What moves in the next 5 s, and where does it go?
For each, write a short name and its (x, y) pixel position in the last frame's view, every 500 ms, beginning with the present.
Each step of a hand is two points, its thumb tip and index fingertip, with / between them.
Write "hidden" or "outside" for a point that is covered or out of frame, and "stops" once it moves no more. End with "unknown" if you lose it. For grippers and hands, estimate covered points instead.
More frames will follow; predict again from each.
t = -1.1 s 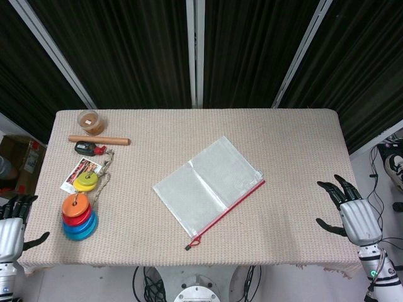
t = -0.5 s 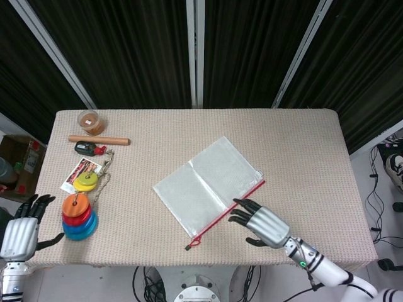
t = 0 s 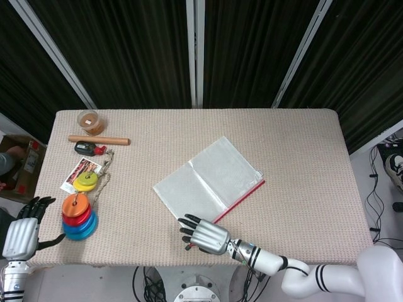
clear mesh pouch with red zipper: (209, 186) (209, 186) (209, 186) (209, 184) (206, 179) (203, 176) (203, 177) (203, 177) (202, 177) (199, 177) (194, 177)
left robot hand: (65, 234)/(55, 198) (66, 235)/(57, 199) (67, 235)/(57, 199) (82, 230)/(73, 194) (118, 213)/(114, 177) (148, 199)/(147, 169) (165, 198)/(165, 180) (169, 197)/(168, 182) (168, 198)/(166, 192) (163, 197)/(160, 193) (156, 194)/(153, 190)
right robot hand: (194, 246)/(183, 239) (191, 245)/(185, 240) (190, 244)/(186, 241) (187, 235)/(183, 233) (179, 216)/(175, 214) (173, 202)/(169, 198) (172, 198)/(167, 194) (171, 196)/(167, 193) (174, 196)/(170, 193) (184, 197)/(180, 193) (194, 197)/(190, 194)

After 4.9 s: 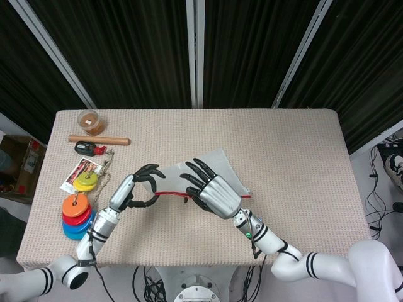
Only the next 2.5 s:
clear mesh pouch with red zipper: (195, 177) (191, 176) (186, 174) (188, 172) (186, 176) (186, 177)
left robot hand: (157, 195)/(154, 191) (149, 189)/(145, 186) (135, 182)/(131, 179) (134, 181)/(130, 179) (138, 198)/(138, 165) (77, 199)/(73, 166)
right robot hand: (192, 198)/(188, 194) (203, 196)/(200, 192) (232, 191)/(230, 187) (252, 189)/(250, 186) (259, 201)/(249, 167) (302, 191)/(303, 154)

